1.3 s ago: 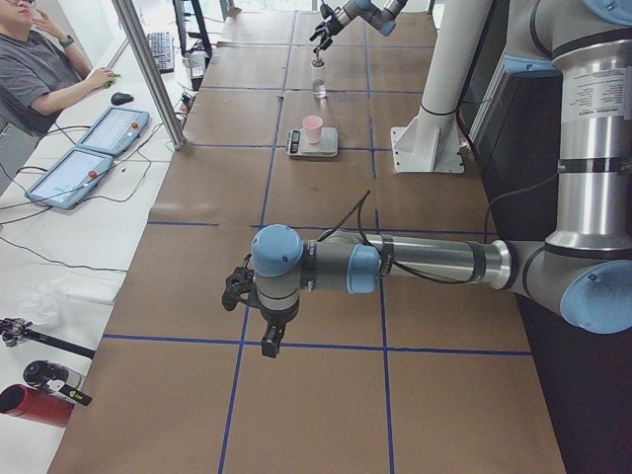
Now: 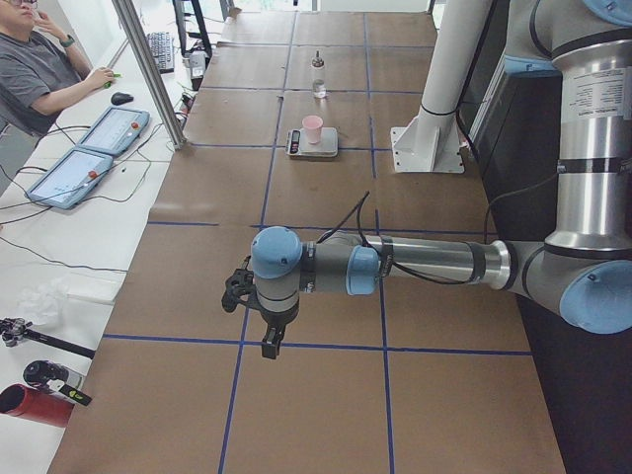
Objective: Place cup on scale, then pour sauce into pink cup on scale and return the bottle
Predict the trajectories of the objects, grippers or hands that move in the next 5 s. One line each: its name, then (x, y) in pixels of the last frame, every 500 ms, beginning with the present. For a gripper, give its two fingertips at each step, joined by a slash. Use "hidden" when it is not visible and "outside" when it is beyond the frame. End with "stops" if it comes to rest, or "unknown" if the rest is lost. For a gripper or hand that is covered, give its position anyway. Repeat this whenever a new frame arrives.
robot's right gripper: (300, 8)/outside (321, 12)/(319, 3) stops

